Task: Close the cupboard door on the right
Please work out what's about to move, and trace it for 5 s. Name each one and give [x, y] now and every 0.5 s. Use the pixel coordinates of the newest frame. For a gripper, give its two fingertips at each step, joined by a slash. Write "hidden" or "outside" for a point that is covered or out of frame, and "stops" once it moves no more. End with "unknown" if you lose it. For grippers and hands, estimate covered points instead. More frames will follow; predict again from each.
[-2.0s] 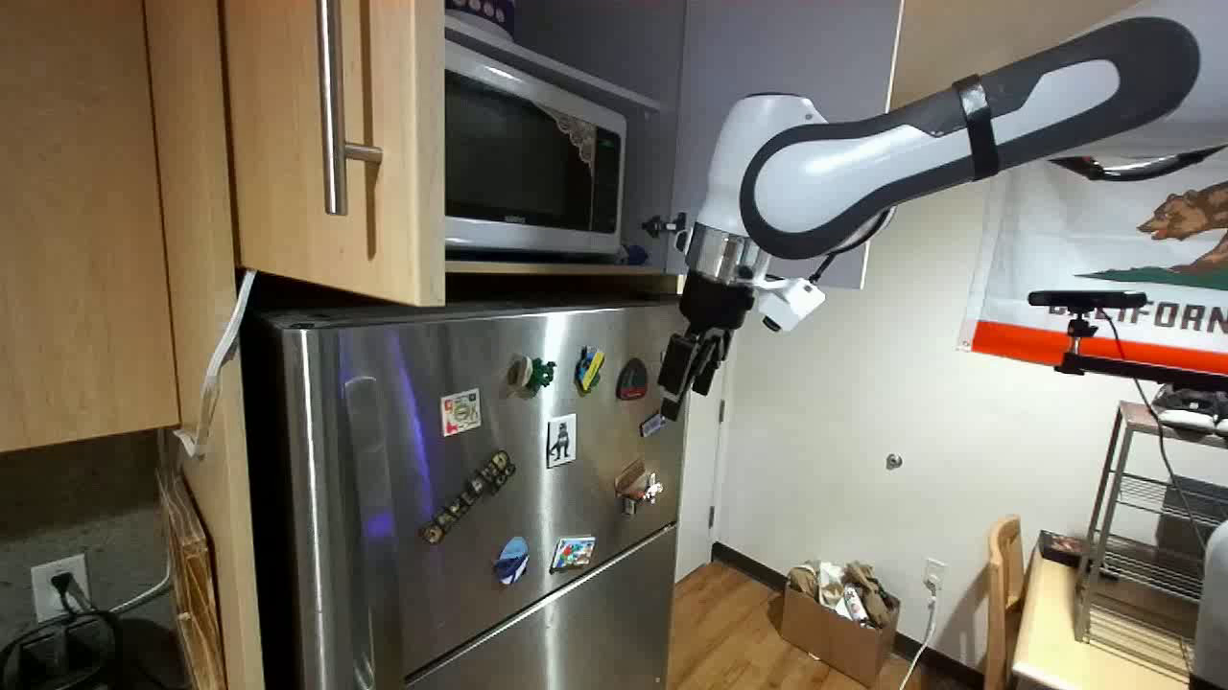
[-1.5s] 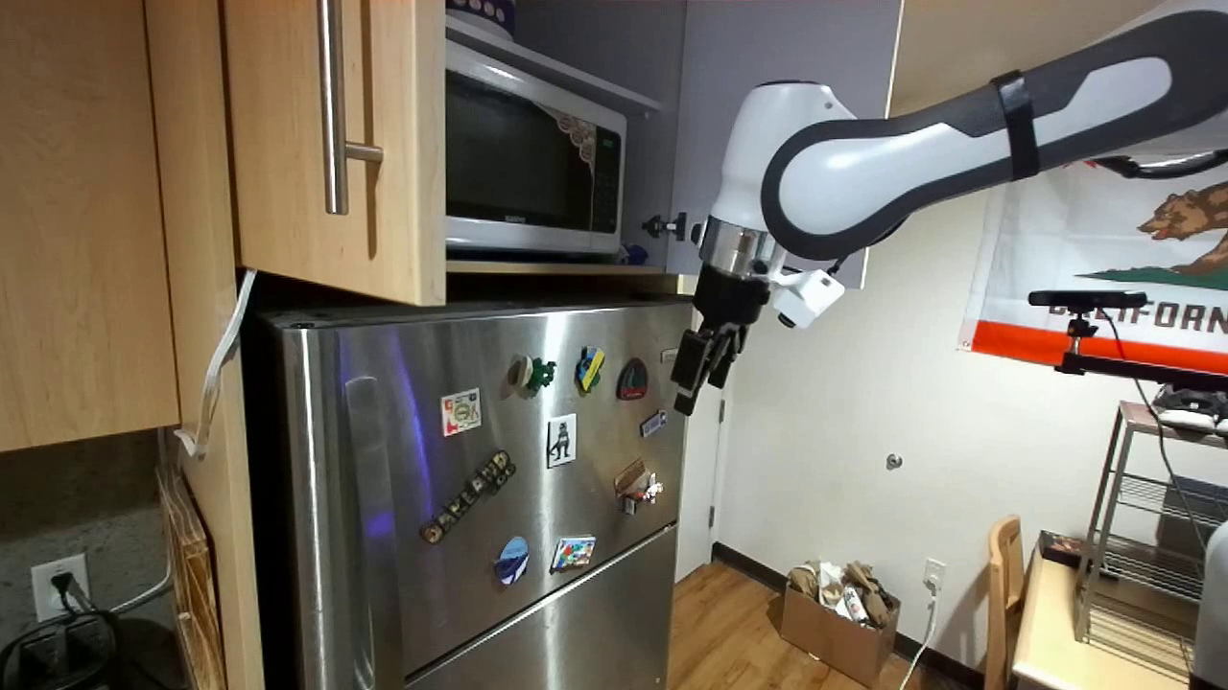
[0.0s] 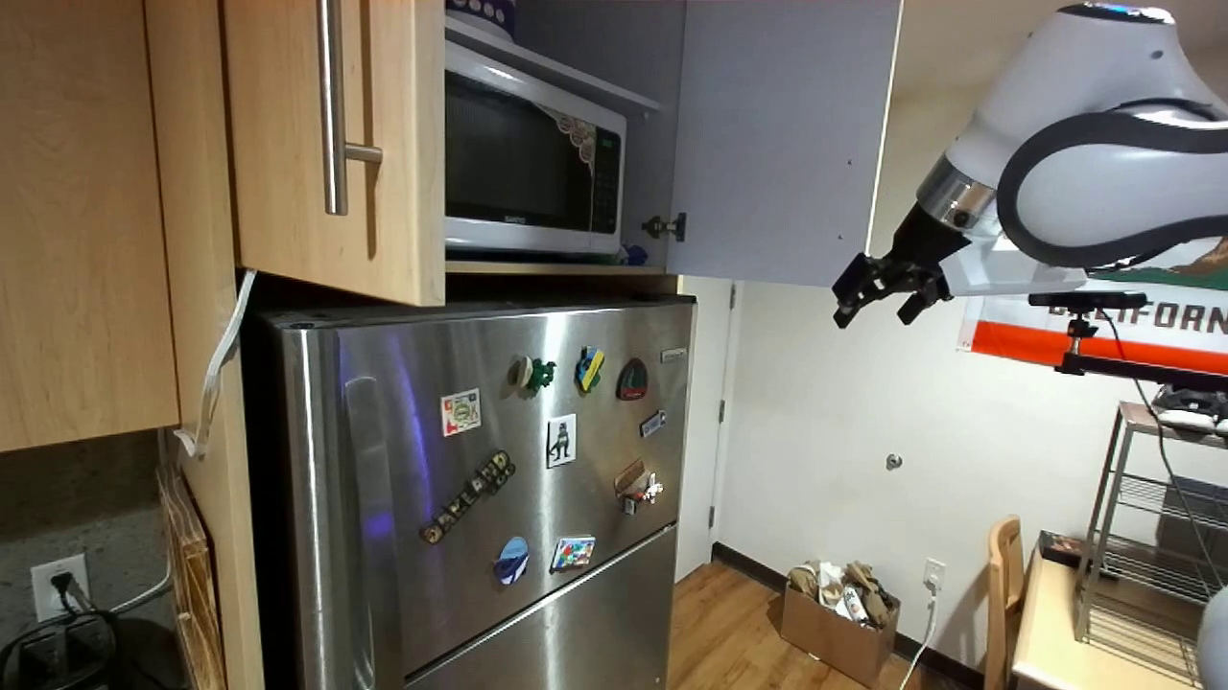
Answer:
gripper: [899, 317]/[841, 321] [916, 301]/[856, 298] [938, 275]/[879, 268] [929, 277]/[871, 270] [915, 260]/[858, 251] [930, 251]/[875, 241] [922, 251]/[873, 248] [919, 245]/[876, 243] [907, 236]/[871, 235] [897, 227]/[864, 226] [879, 221]/[846, 219]

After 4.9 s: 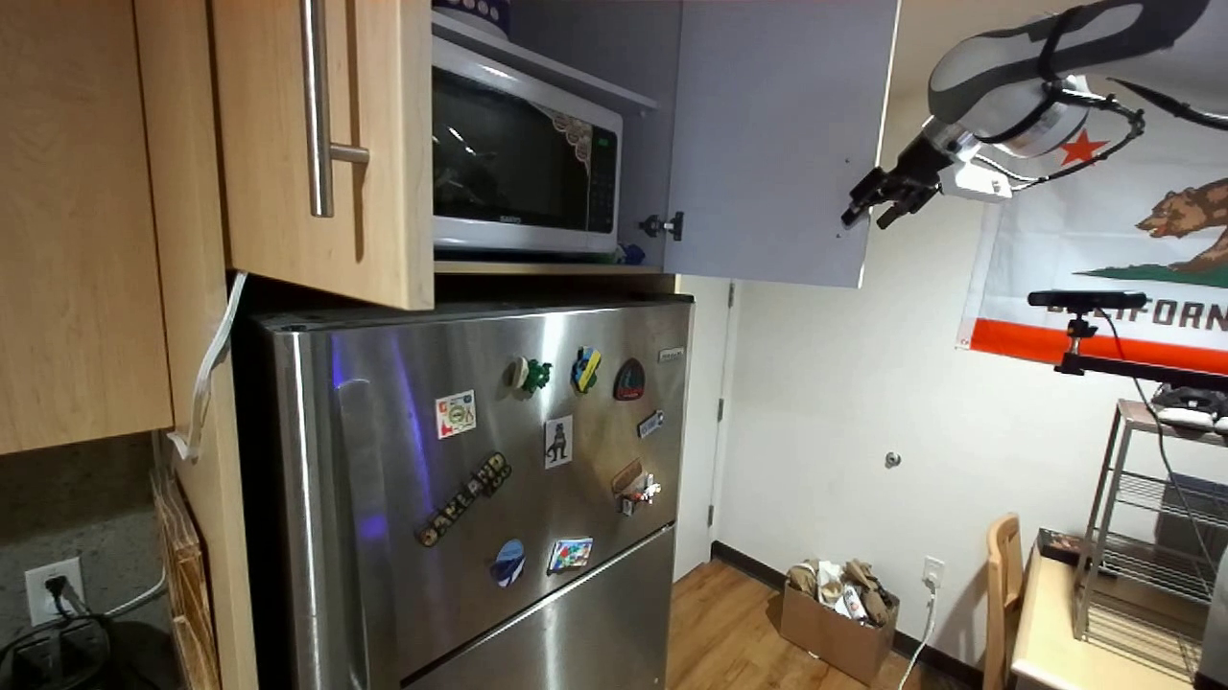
wooden cupboard door with metal handle: [781, 140] [781, 140] [781, 140] [781, 140] [779, 140] [776, 140] [767, 139] [754, 138] [747, 138] [738, 138] [728, 138]
gripper: [880, 223]/[848, 220] [863, 220]/[844, 219] [872, 219]/[844, 217] [860, 221]/[844, 220] [857, 220]/[842, 219] [854, 219]/[834, 220] [841, 217]/[815, 223] [810, 219]/[782, 227] [794, 225]/[767, 234] [784, 225]/[754, 236] [769, 235]/[737, 250]

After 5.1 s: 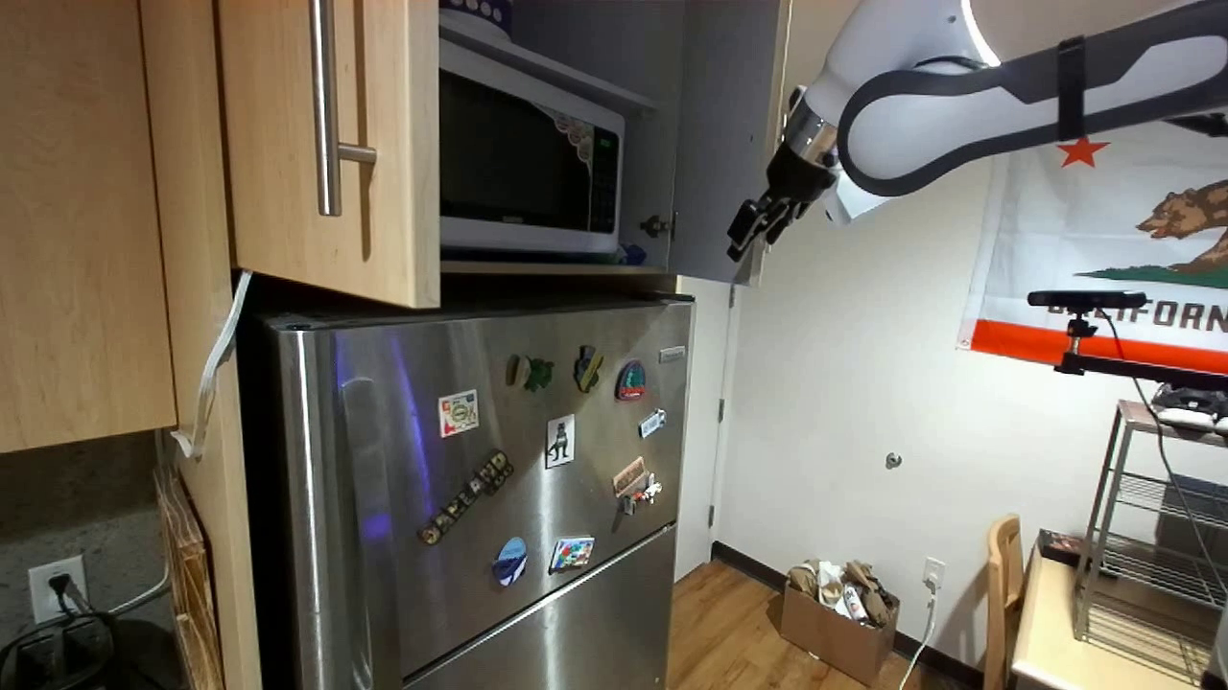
wooden cupboard door with metal handle: [725, 138] [719, 138] [720, 138] [725, 138] [724, 138] [717, 138] [707, 138] [701, 138] [698, 138] [695, 138] [688, 138]
gripper: [766, 239]/[734, 255] [759, 244]/[726, 262] [765, 255]/[739, 266] [761, 263]/[747, 267] [761, 263]/[748, 267] [746, 262]/[731, 266] [724, 260]/[707, 264] [723, 217]/[681, 231] [720, 214]/[677, 229] [712, 222]/[676, 236] [708, 223]/[673, 236]

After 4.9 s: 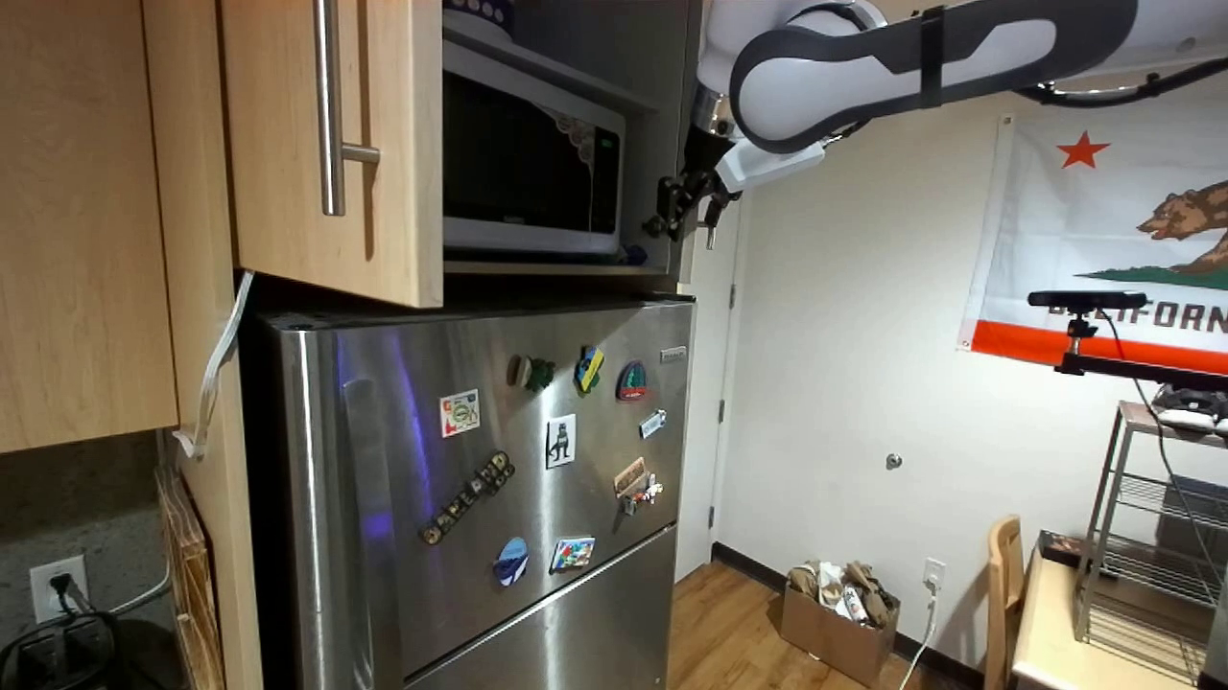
wooden cupboard door with metal handle: [689, 138] [685, 138] [685, 138] [686, 138] [707, 138] [714, 138] [713, 138] [712, 138] stops
gripper: [708, 223]/[674, 236] [693, 230]/[674, 238] [693, 230]/[674, 237] [694, 230]/[672, 239] [745, 255]/[699, 271] [813, 318]/[781, 330] [816, 323]/[807, 326] [784, 306]/[783, 306] [760, 296]/[758, 297] [743, 286]/[741, 286] [727, 287]/[725, 287]

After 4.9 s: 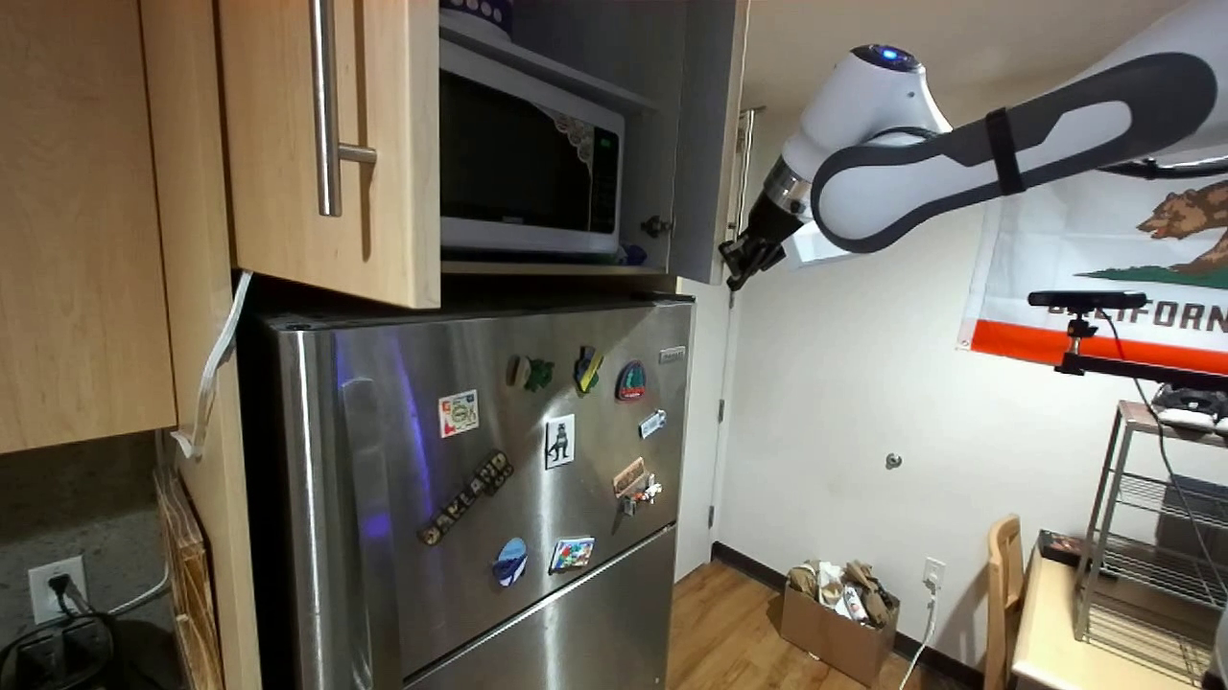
wooden cupboard door with metal handle: [704, 138] [696, 138] [688, 138] [680, 138] [670, 137] [660, 137] [649, 136] [638, 135] [627, 135] [616, 134] [614, 134]
gripper: [734, 284]/[732, 284] [712, 293]/[710, 293] [716, 270]/[714, 270] [703, 255]/[701, 255] [693, 247]/[691, 247] [691, 244]/[689, 243] [690, 239]/[689, 239] [686, 239]/[684, 239] [687, 239]/[685, 239] [682, 240]/[680, 239] [649, 234]/[647, 233]

